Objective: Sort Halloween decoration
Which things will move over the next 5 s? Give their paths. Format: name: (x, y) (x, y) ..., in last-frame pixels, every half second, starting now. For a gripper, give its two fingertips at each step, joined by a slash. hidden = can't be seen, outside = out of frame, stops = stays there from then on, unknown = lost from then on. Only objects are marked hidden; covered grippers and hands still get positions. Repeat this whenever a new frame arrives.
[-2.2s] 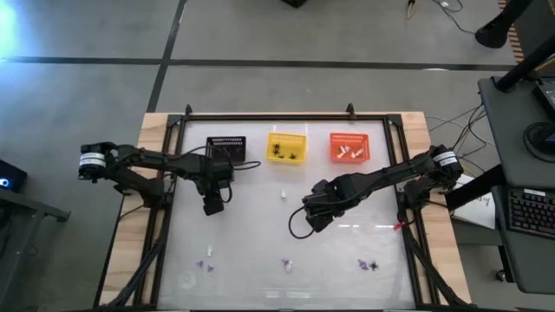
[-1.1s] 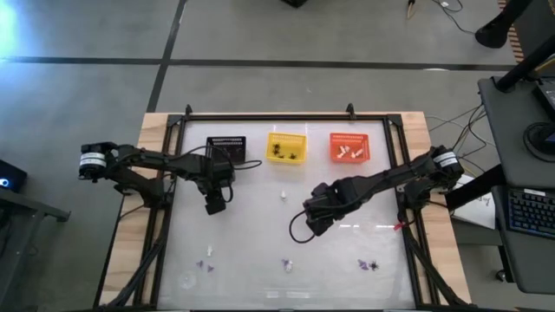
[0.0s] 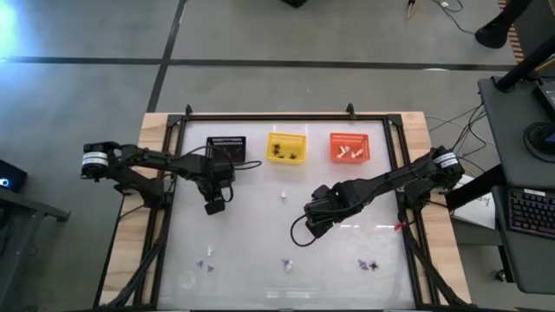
robot's left gripper: (215, 199)/(215, 199) (219, 195)/(219, 195) (219, 165)/(219, 165) (218, 155)/(218, 155) (218, 155)/(220, 156) (215, 149)/(218, 153) (210, 141)/(213, 145) (204, 149)/(207, 154) stops
robot's right gripper: (324, 221)/(330, 216) (324, 220)/(330, 215) (323, 220)/(329, 215) (321, 213)/(327, 208) (321, 213)/(327, 208) (319, 208)/(326, 204) (319, 207)/(326, 203) (300, 195)/(309, 191) (291, 188)/(300, 185) (280, 194)/(289, 191) (281, 198)/(288, 195)

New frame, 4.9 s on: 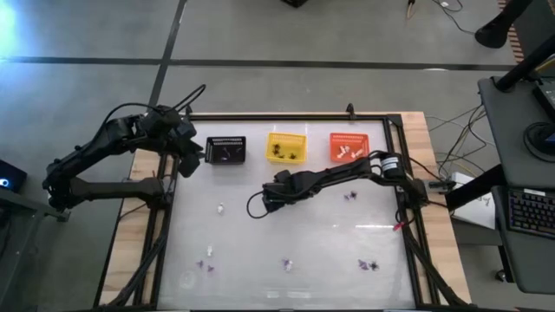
robot's left gripper: (202, 150)/(205, 155) (203, 151)/(205, 155) (202, 150)/(204, 155) (201, 151)/(204, 156) (199, 153)/(201, 158) (199, 153)/(201, 158) (199, 153)/(201, 158) (198, 155)/(201, 159) (199, 160)/(201, 165) stops
robot's right gripper: (280, 198)/(288, 194) (283, 197)/(284, 197) (295, 189)/(295, 189) (321, 163)/(321, 163) (344, 151)/(344, 150) (349, 149)/(351, 149) (346, 148)/(350, 146) (348, 148)/(355, 144) (352, 153)/(359, 149) (358, 172)/(366, 169) (371, 208)/(379, 208)

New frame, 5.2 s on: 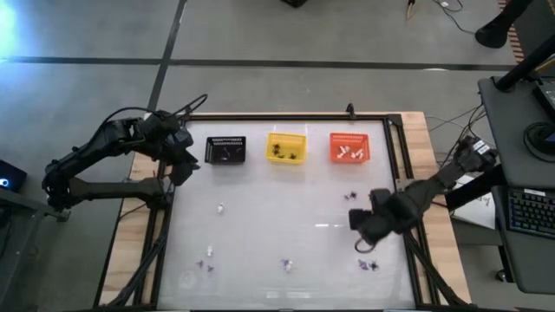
robot's left gripper: (197, 163)/(199, 168) (196, 163)/(198, 168) (197, 163)/(198, 168) (200, 160)/(202, 165) (200, 159)/(202, 164) (200, 160)/(203, 164) (198, 160)/(200, 165) (198, 160)/(199, 166) (195, 151)/(197, 157) stops
robot's right gripper: (368, 224)/(376, 224) (369, 248)/(376, 248) (376, 257)/(383, 254) (378, 265)/(384, 261) (373, 273)/(379, 269) (379, 273)/(379, 272) (372, 264)/(372, 264) (338, 232)/(338, 232) (303, 195)/(303, 195) (300, 163)/(300, 163) (301, 144)/(301, 144)

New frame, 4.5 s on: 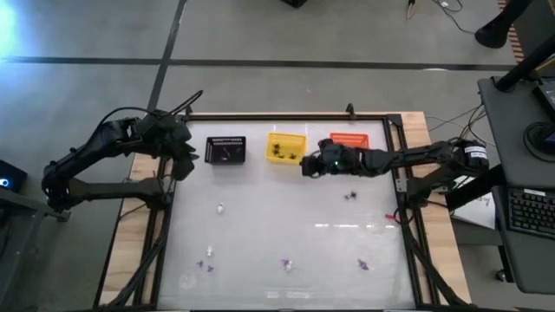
robot's left gripper: (195, 152)/(197, 157) (195, 152)/(197, 157) (195, 152)/(198, 157) (195, 152)/(199, 157) (198, 154)/(201, 158) (206, 166)/(209, 170) (208, 185)/(211, 189) (208, 194)/(211, 199) (208, 199)/(211, 203) (214, 203)/(217, 207) (216, 206)/(219, 210)
robot's right gripper: (300, 163)/(300, 163) (301, 144)/(301, 144) (292, 145)/(292, 145) (294, 152)/(295, 151) (292, 147)/(296, 142) (303, 149)/(307, 143) (323, 161)/(327, 155) (327, 178)/(332, 171) (337, 190)/(342, 183) (342, 194)/(347, 187) (341, 193)/(347, 187)

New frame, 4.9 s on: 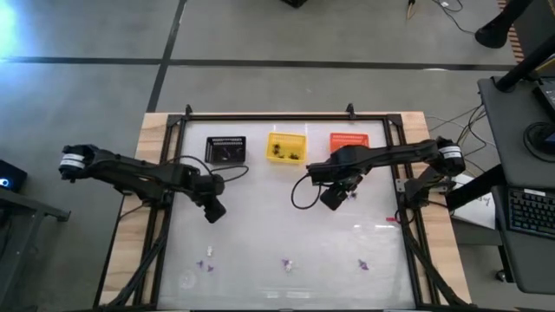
white toy ghost: hidden hidden hidden hidden (248, 191) (258, 171) (269, 151) (276, 138) hidden hidden hidden
robot's left gripper: (215, 205)/(218, 209) (218, 209)/(221, 213) (221, 211)/(221, 211) (230, 209)/(230, 210) (247, 192)/(247, 192) (256, 166)/(256, 166) (269, 148)/(269, 149) (277, 137)/(277, 137) stops
robot's right gripper: (342, 194)/(347, 187) (340, 192)/(346, 186) (341, 191)/(347, 184) (341, 190)/(347, 184) (338, 183)/(345, 177) (305, 171)/(311, 165) (280, 141)/(286, 137) (279, 132)/(285, 129) (275, 129)/(280, 128) (275, 130)/(275, 130) (278, 134)/(278, 133)

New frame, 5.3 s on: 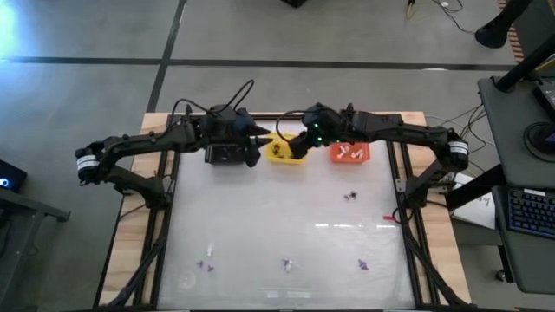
robot's left gripper: (270, 132)/(272, 138) (262, 139)/(265, 145) (258, 140)/(261, 146) (257, 142)/(259, 147) (253, 156)/(255, 161) (243, 164)/(245, 169) (233, 170)/(234, 176) (224, 176)/(225, 182) (219, 188)/(219, 194) (206, 208)/(206, 214) (204, 215)/(205, 221)
robot's right gripper: (296, 139)/(296, 138) (337, 139)/(337, 138) (351, 148)/(352, 147) (353, 151)/(356, 148) (348, 147)/(354, 141) (348, 165)/(354, 160) (347, 180)/(355, 176) (333, 194)/(341, 190) (301, 219)/(308, 216) (293, 230)/(300, 226) (289, 237)/(295, 232)

